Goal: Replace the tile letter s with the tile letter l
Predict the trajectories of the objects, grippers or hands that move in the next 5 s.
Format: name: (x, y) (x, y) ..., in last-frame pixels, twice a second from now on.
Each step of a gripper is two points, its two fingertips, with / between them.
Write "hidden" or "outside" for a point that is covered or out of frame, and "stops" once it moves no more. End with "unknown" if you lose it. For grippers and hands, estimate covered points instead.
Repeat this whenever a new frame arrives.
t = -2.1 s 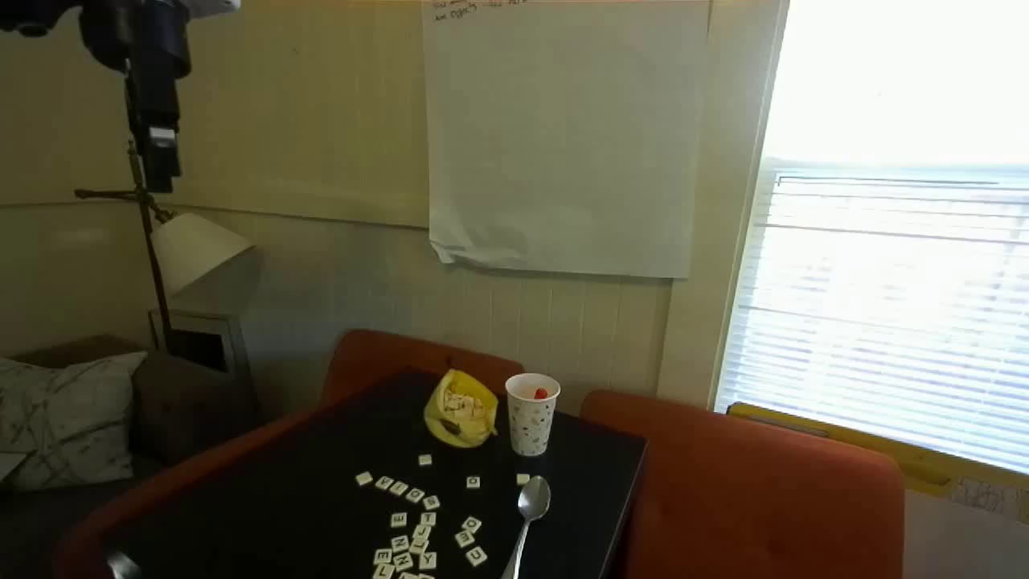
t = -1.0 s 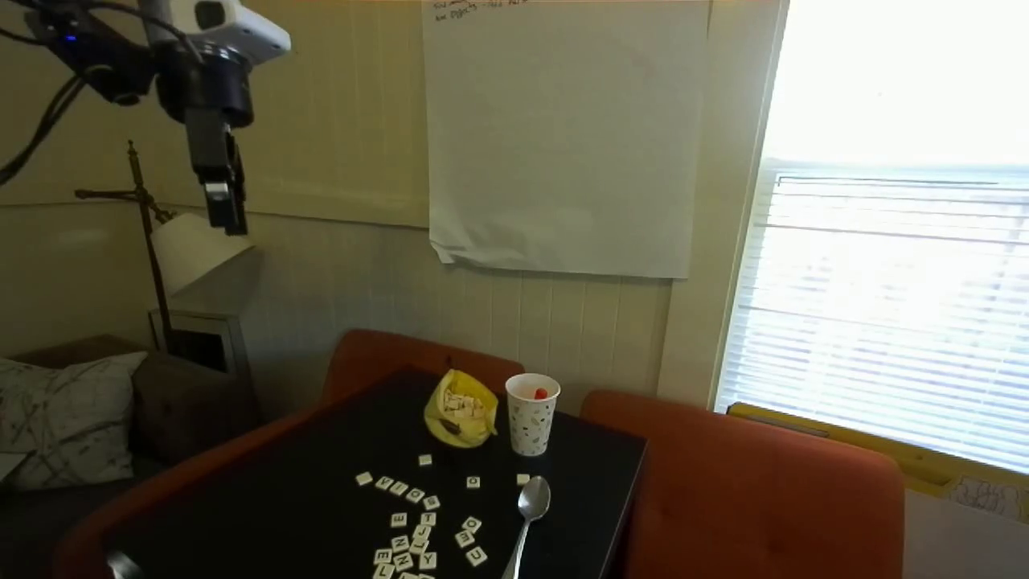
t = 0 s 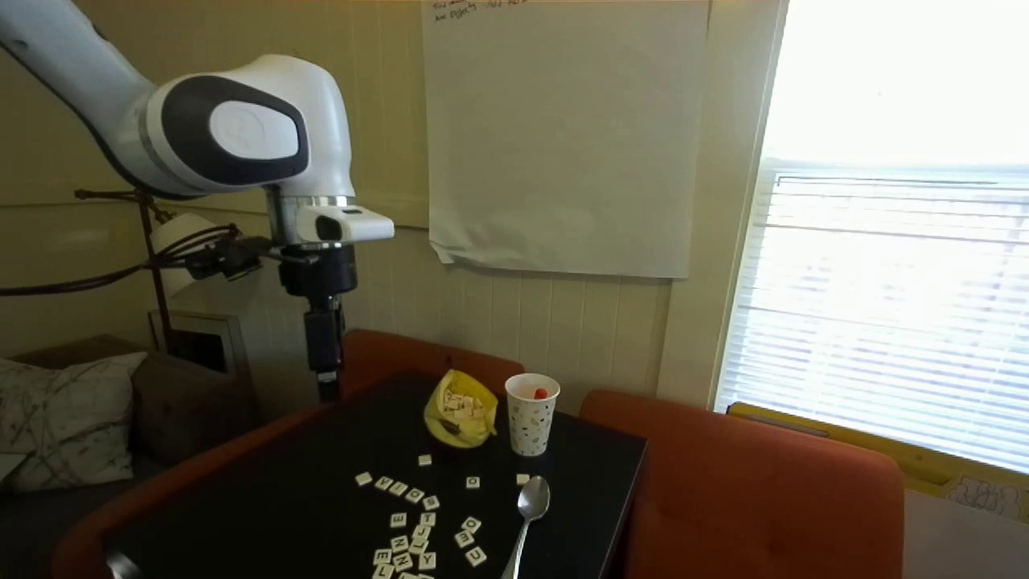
letter tile S: (431, 502) (431, 502) (431, 502) (431, 502) (431, 502) (431, 502) (431, 502) (435, 502) (451, 502) (470, 500) (477, 498)
gripper: (334, 397)/(339, 371) (338, 407)/(341, 379) (388, 432)/(382, 409) (410, 449)/(407, 443) (420, 470)/(419, 470) (425, 484)/(425, 484) (429, 500)/(429, 500) (433, 502)/(433, 501) (449, 503)/(449, 503) (471, 502)/(471, 502) (472, 495)/(472, 494)

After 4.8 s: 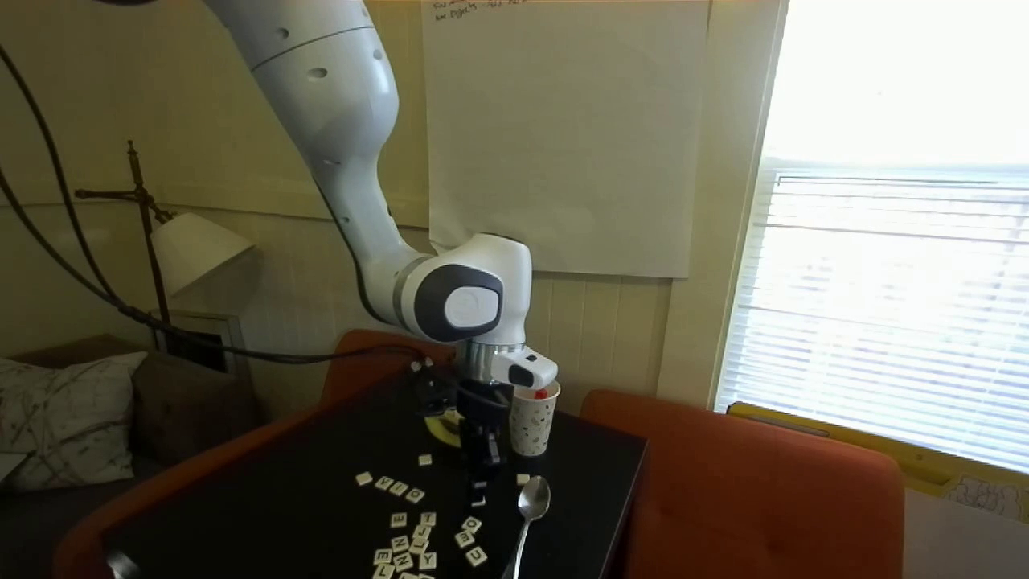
letter tile L: (418, 545) (418, 545) (418, 545) (418, 545) (418, 545) (418, 545) (418, 545) (420, 544) (430, 540) (446, 532) (457, 513)
gripper: (476, 500)/(475, 500) (468, 472)/(468, 472) (427, 463)/(427, 463) (382, 500)/(382, 500) (396, 514)/(396, 514) (411, 533)/(411, 532) (420, 541)/(420, 540) (424, 539)/(424, 539) (431, 537)/(431, 537) (449, 528)/(449, 528) (460, 510)/(460, 509)

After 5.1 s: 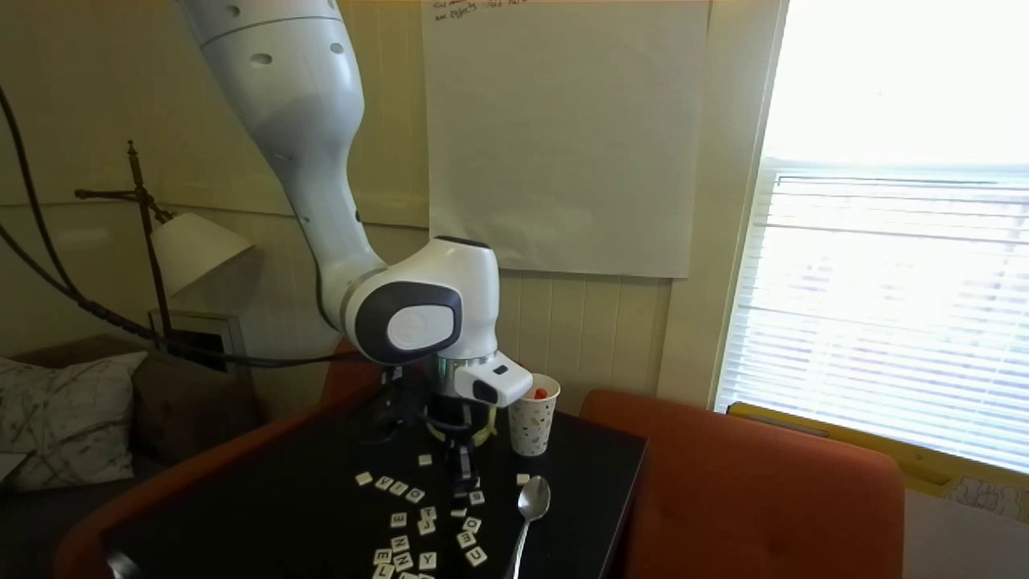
letter tile L: (458, 510) (443, 498) stops
gripper: (460, 506)/(460, 506) (445, 493)/(445, 493) (436, 495)/(436, 495) (440, 497)/(441, 497) (448, 493)/(448, 492) (429, 471)/(430, 471) (440, 428)/(440, 427) (442, 398)/(442, 398) (447, 401)/(447, 401) (455, 416)/(455, 415) (454, 446)/(453, 446)

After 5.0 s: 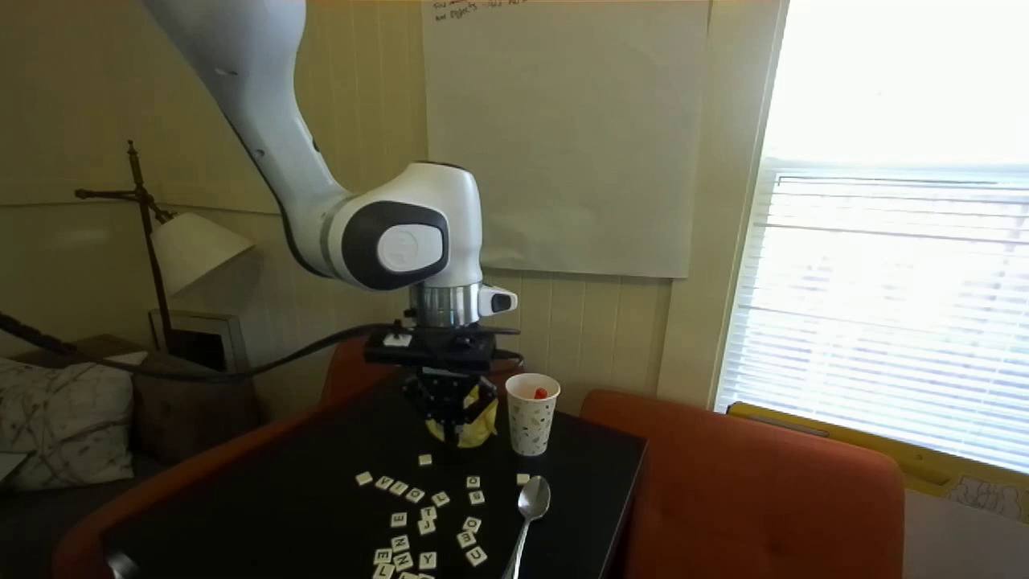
gripper: (454, 446)/(453, 446) (457, 465)/(457, 465) (452, 477)/(451, 477) (444, 492)/(443, 492) (448, 500)/(448, 501) (451, 500)/(450, 501) (436, 508)/(435, 508) (421, 505)/(421, 505) (425, 509)/(425, 509) (427, 508)/(426, 507) (431, 501)/(431, 501)

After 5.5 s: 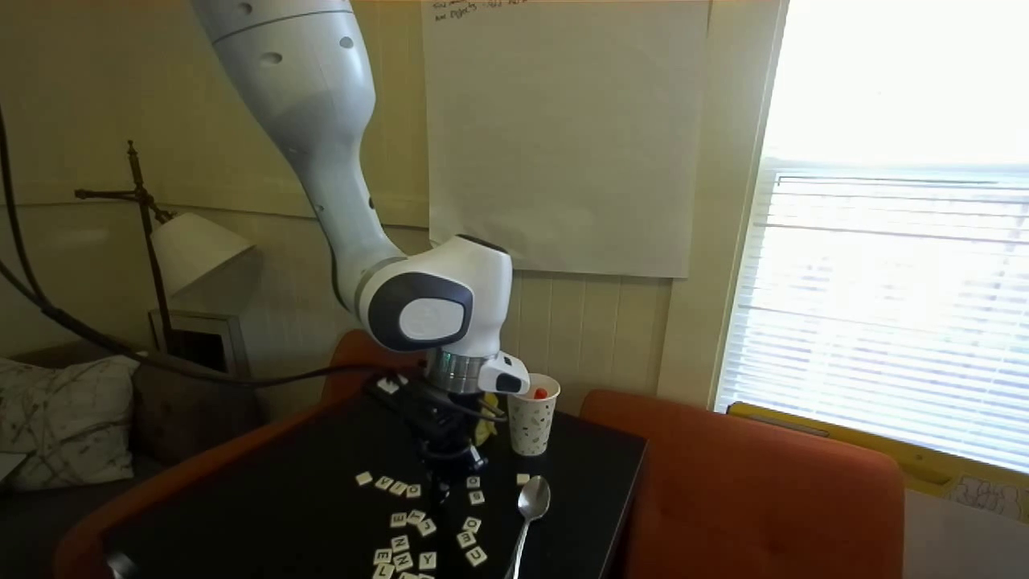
gripper: (438, 500)/(438, 500) (440, 502)/(439, 501) (438, 502)/(438, 502) (432, 506)/(431, 505) (429, 506)/(428, 506) (430, 491)/(429, 491) (422, 482)/(422, 482) (426, 473)/(426, 473) (425, 481)/(425, 481) (423, 489)/(423, 489) (418, 491)/(417, 491)

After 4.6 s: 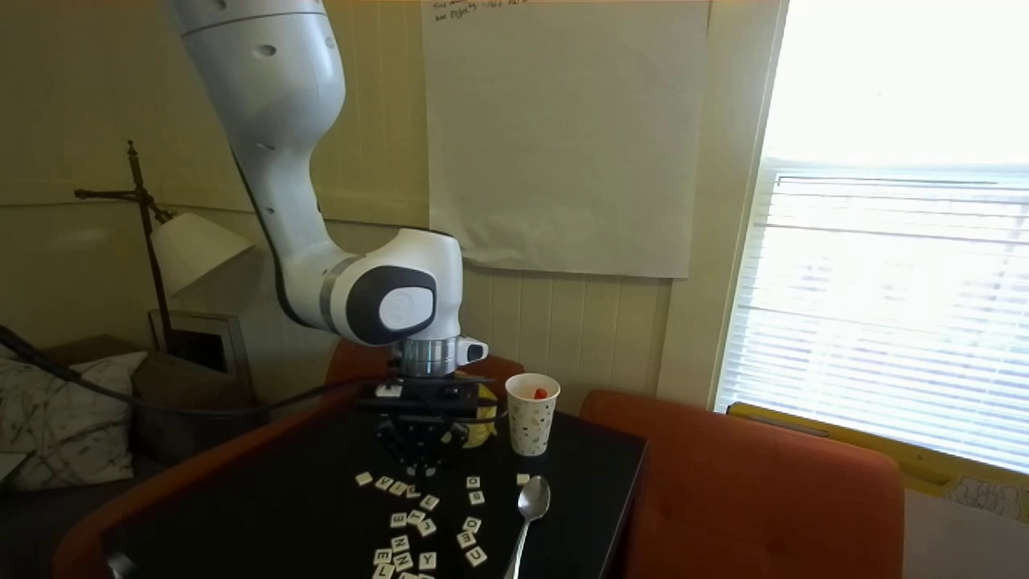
gripper: (423, 489)/(422, 489) (417, 492)/(416, 492) (418, 492)/(417, 492) (419, 492)/(419, 492) (411, 498)/(411, 498) (405, 501)/(405, 500) (407, 502)/(406, 502) (409, 499)/(409, 499) (408, 495)/(408, 494) (416, 484)/(415, 484) (403, 485)/(403, 484)

